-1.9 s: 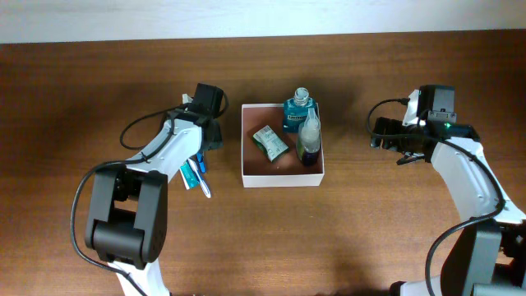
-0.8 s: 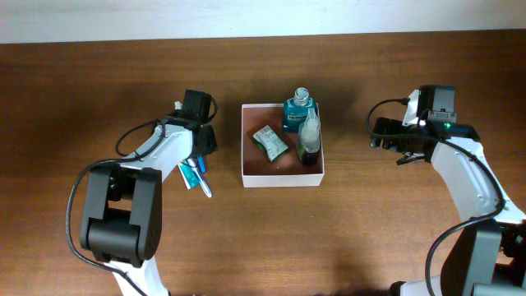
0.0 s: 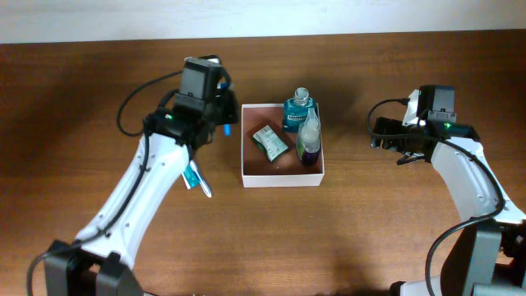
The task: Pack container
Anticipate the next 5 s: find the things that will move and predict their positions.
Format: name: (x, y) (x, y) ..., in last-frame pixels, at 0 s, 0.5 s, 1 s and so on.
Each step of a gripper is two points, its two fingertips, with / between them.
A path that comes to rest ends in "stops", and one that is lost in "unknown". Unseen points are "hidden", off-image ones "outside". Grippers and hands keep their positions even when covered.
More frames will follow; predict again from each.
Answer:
blue razor: (226, 109) (262, 118) (273, 136) (276, 154) (279, 171) stops
blue and white toothbrush: (194, 166) (194, 166) (194, 166) (194, 166) (194, 166) (194, 166) (195, 166) (199, 157) (234, 131) (267, 134) (284, 146)
robot's left gripper: (226, 98)/(228, 98) (264, 110)/(267, 109) (275, 122)/(277, 122) (251, 123)/(272, 119) (188, 128)/(211, 120) (180, 150)/(201, 141) (185, 158)/(204, 150) (194, 156)/(196, 156) (217, 100)/(220, 99) (277, 114)/(280, 114) (254, 120)/(284, 118)

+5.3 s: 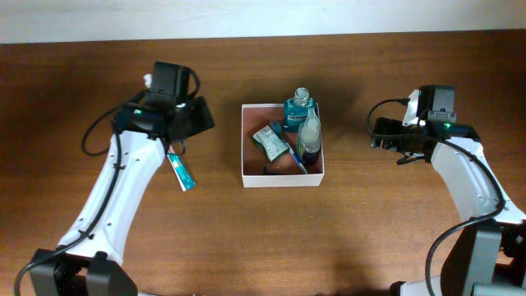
teal toothpaste tube: (178, 165) (178, 165) (177, 165) (202, 149) (237, 129) (255, 126) (258, 138) (259, 149) (250, 153) stops
robot's left gripper: (174, 127)/(204, 114) (162, 154)/(189, 139) (162, 161)/(180, 150) (169, 154)/(172, 153) (201, 103)/(205, 101) (271, 112)/(275, 112) (266, 119)/(277, 118) (181, 99)/(218, 86) (140, 114)/(175, 95) stops

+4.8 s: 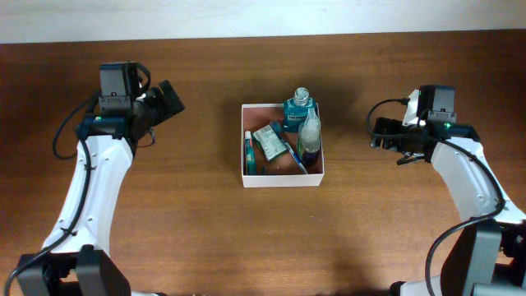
robot's left gripper: (140, 114)/(175, 95) (140, 115)/(175, 95) (140, 115)/(175, 95) (141, 115)/(175, 96) (140, 115)/(175, 96) (140, 115)/(175, 96) (140, 115)/(175, 96) (141, 119)/(175, 99) (132, 115)/(169, 94) (88, 196)/(137, 175) (105, 236)/(149, 217)
robot's right gripper: (374, 134)/(409, 143) (358, 103)/(395, 105) (407, 82)/(479, 65) (392, 160)/(449, 153) (377, 173)/(426, 166) (365, 184)/(409, 176) stops

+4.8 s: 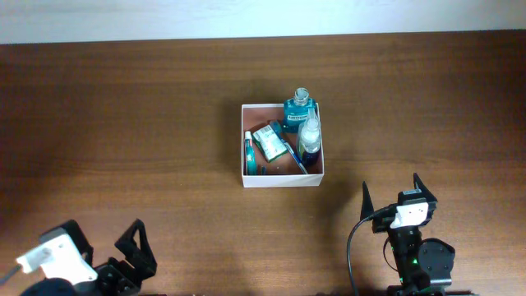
robot's left gripper: (93, 240)/(141, 218) (117, 209)/(157, 193) (127, 185)/(165, 176) (125, 188)/(169, 182) (126, 188)/(172, 187) stops

